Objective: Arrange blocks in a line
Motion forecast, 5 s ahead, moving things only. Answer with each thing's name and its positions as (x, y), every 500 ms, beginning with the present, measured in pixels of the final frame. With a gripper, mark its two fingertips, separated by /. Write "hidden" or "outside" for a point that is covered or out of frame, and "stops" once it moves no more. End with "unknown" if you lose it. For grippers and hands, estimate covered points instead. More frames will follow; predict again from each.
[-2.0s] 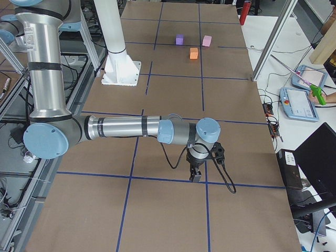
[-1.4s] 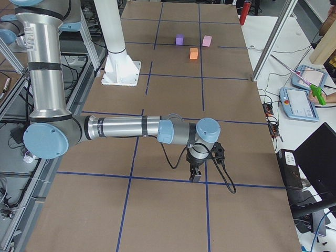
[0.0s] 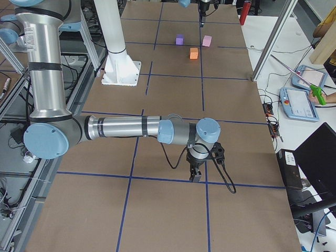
orange block: (194, 54) (194, 54) (194, 54) (194, 54) (194, 54) (194, 54) (194, 49) (193, 41) (193, 34) stops
robot's left gripper: (198, 25)/(199, 29) (194, 38)/(196, 44) (192, 44)/(195, 50) (191, 49)/(194, 55) (191, 52)/(193, 57) (192, 53)/(194, 58) (192, 55)/(194, 58) (196, 46)/(197, 50) (195, 33)/(195, 36) (191, 28)/(191, 31) (195, 32)/(195, 35)

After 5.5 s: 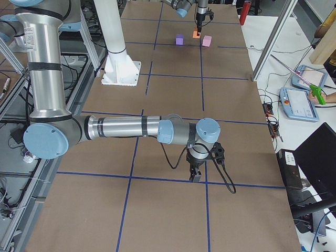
orange block: (196, 33) (196, 36) (195, 38) stops
robot's left gripper: (195, 36)/(195, 39) (194, 37)/(195, 40) (194, 39)/(194, 42) (193, 41)/(193, 44) (192, 39)/(193, 44) (194, 31)/(195, 36) (196, 14)/(196, 19) outside/(191, 2) outside outside outside

